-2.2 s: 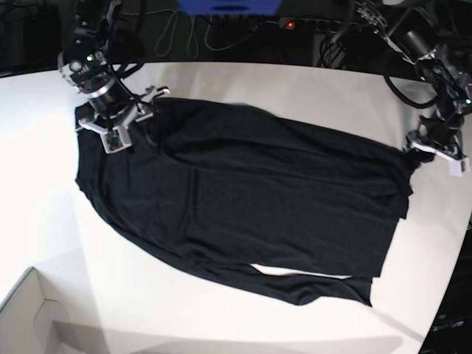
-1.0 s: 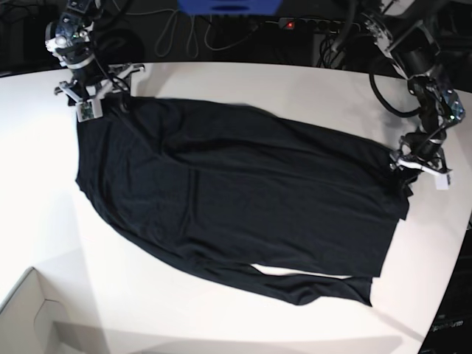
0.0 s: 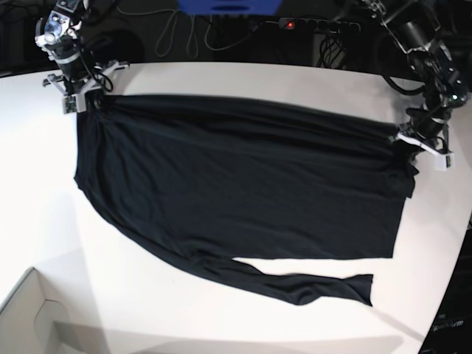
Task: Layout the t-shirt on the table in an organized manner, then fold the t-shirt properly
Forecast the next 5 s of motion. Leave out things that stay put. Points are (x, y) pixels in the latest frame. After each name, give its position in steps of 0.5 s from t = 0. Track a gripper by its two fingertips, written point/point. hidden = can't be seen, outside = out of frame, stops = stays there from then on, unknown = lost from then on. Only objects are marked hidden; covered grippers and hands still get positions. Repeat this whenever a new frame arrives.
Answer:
black long-sleeved t-shirt: (240, 187) (245, 168) (250, 159) (252, 155) (253, 154) (254, 153) (254, 153) (255, 153) (256, 153) (260, 155) (263, 156)
robot's left gripper: (402, 160)/(400, 161) (416, 135)/(414, 136) (429, 121)/(427, 122) (437, 119)/(421, 123) (457, 144)/(437, 150) (450, 191)/(431, 200) (437, 207)/(420, 216) (423, 211)/(405, 220) (409, 215)/(408, 215) (423, 232)/(423, 232) (416, 220)/(404, 224)
robot's right gripper: (98, 102)/(94, 103) (106, 88)/(102, 89) (110, 75)/(106, 76) (112, 84)/(95, 89) (112, 142)/(88, 147) (152, 205)/(130, 212) (157, 210)/(137, 215) (153, 207)/(144, 209) (148, 208)/(147, 209) (140, 209)/(139, 210) (141, 199)/(139, 200)

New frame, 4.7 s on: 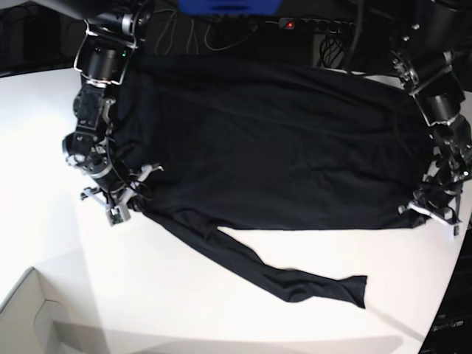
black long-sleeved t-shirt: (263, 156) (263, 156) (263, 156) (263, 156) (263, 156) (263, 154) (261, 145) (258, 132) (256, 125) stops
robot's left gripper: (413, 226)/(413, 226) (421, 219)/(400, 226) (421, 216)/(397, 226) (407, 219)/(381, 225) (388, 223)/(387, 223) (407, 210)/(406, 210) (420, 207)/(419, 208) (436, 180)/(435, 180) (436, 158)/(434, 158) (433, 147)/(431, 147) (428, 132)/(423, 133)
robot's right gripper: (140, 208)/(139, 208) (141, 198)/(139, 198) (140, 199)/(139, 199) (140, 199)/(138, 199) (140, 197)/(138, 198) (129, 205)/(127, 206) (122, 188)/(121, 188) (122, 148)/(120, 149) (125, 118)/(124, 119) (134, 106)/(132, 107) (141, 96)/(140, 97)

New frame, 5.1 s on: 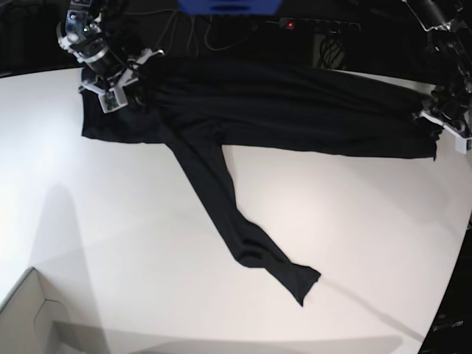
black long-sleeved t-shirt: (255, 124) (251, 145) (252, 139) (252, 139) (252, 139) (252, 139) (252, 139) (252, 138) (250, 131) stops
robot's left gripper: (429, 132)/(421, 133) (422, 144)/(415, 146) (426, 137)/(418, 140) (427, 137)/(415, 142) (426, 141)/(413, 146) (426, 141)/(413, 146) (426, 141)/(413, 146) (426, 140)/(413, 145) (426, 141)/(413, 146) (426, 141)/(413, 146) (433, 155)/(418, 158)
robot's right gripper: (140, 103)/(139, 103) (128, 131)/(126, 132) (112, 129)/(88, 136) (162, 186)/(135, 198) (228, 213)/(207, 227) (228, 207)/(209, 219) (225, 212)/(217, 217) (219, 222)/(218, 222) (291, 140)/(290, 141) (297, 106)/(296, 107) (279, 102)/(263, 123)

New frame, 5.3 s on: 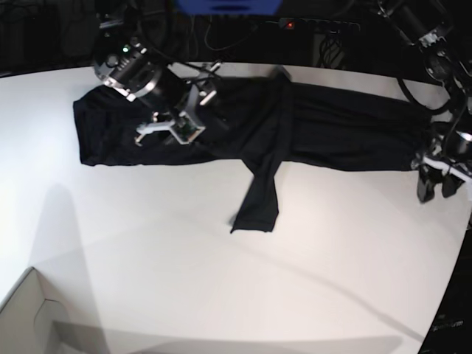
robot's left gripper: (439, 196)/(418, 199) (287, 229)/(251, 212) (247, 220)/(216, 202) (238, 225)/(238, 225) (375, 230)/(375, 230) (435, 172)/(435, 172) (436, 140)/(435, 140) (448, 128)/(433, 137) (447, 125)/(434, 135) (429, 136)/(414, 144) (425, 144)/(405, 154)
robot's right gripper: (223, 125)/(204, 142) (155, 138)/(134, 150) (150, 137)/(130, 149) (151, 142)/(130, 153) (151, 141)/(130, 152) (153, 139)/(132, 150) stops

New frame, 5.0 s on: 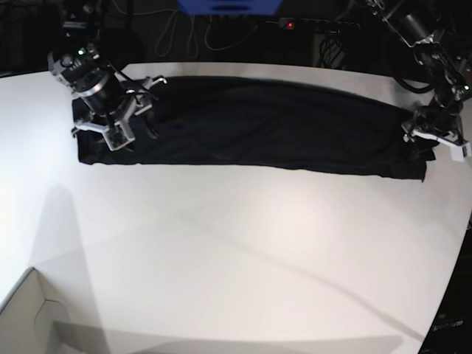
black long-sleeved t-shirt: (249, 125) (248, 127) (256, 128) (247, 128) (223, 126) stops
robot's left gripper: (425, 144)/(405, 154) (414, 155)/(412, 157) (434, 170)/(431, 172) (403, 175)/(399, 175) (290, 172)/(286, 171) (250, 157)/(246, 154) (253, 158)/(243, 151) (281, 166)/(265, 156) (403, 174)/(387, 172) (415, 158)/(401, 158) (414, 157)/(401, 158)
robot's right gripper: (152, 136)/(131, 147) (121, 139)/(100, 148) (84, 135)/(63, 140) (83, 136)/(62, 140) (83, 136)/(62, 140) (83, 136)/(62, 140) (83, 136)/(62, 140) (83, 136)/(62, 139) (103, 132)/(75, 134) (107, 145)/(79, 146) (123, 137)/(96, 139)

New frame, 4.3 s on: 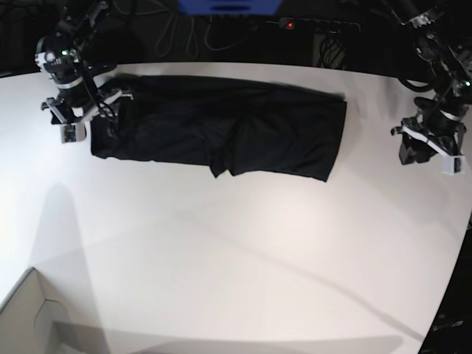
black long-sleeved t-shirt: (220, 125) (220, 125) (220, 125) (221, 125) (227, 126) (238, 129) (263, 132) (281, 134) (285, 135) stops
robot's left gripper: (415, 161)/(401, 161) (414, 157)/(400, 158) (414, 158)/(401, 159) (412, 155)/(399, 156) (429, 148)/(416, 150) (441, 133)/(429, 135) (401, 141)/(387, 140) (352, 143)/(339, 141) (352, 141)/(339, 139) (400, 136)/(386, 134) (423, 129)/(409, 128)
robot's right gripper: (111, 133)/(84, 134) (124, 144)/(96, 146) (114, 125)/(88, 126) (114, 123)/(89, 123) (124, 123)/(122, 123) (142, 156)/(140, 157) (219, 163)/(217, 164) (288, 180)/(286, 182) (321, 164)/(319, 166) (332, 152)/(325, 164) (308, 169)/(285, 194)

